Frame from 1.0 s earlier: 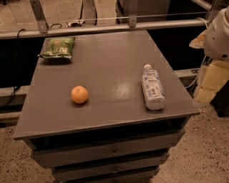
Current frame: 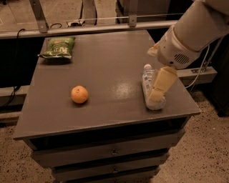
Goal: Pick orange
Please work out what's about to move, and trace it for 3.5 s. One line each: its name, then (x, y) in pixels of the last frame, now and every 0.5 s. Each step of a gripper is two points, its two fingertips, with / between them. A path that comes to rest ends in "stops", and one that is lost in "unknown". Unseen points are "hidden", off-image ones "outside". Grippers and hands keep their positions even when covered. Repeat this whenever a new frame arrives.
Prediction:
orange: (79, 94) (79, 94) (79, 94) (79, 94) (79, 94) (81, 93) (84, 89) (101, 73)
robot gripper: (153, 105)/(148, 53) (117, 107)/(119, 59) (96, 112)/(103, 67) (83, 117)/(92, 72) (74, 112)/(83, 80) (70, 104)/(76, 86) (74, 98)/(78, 85) (91, 80)/(95, 67)

